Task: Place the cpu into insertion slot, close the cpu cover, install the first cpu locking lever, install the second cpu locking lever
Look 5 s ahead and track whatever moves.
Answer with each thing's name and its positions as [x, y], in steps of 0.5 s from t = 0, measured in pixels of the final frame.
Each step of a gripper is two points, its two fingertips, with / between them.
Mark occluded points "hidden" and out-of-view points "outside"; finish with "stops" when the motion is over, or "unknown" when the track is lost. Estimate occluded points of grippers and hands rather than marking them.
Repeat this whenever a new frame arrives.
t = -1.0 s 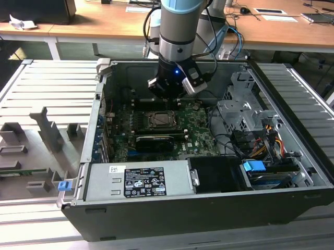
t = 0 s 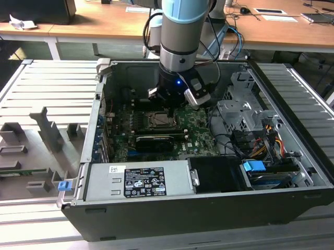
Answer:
gripper: [169, 118]/[169, 119] [169, 121]/[169, 121] [169, 125]/[169, 125] [155, 130]/[155, 130] [154, 130]/[154, 130] [152, 130]/[152, 131] [149, 131]/[149, 131] [148, 132]/[148, 132] stops

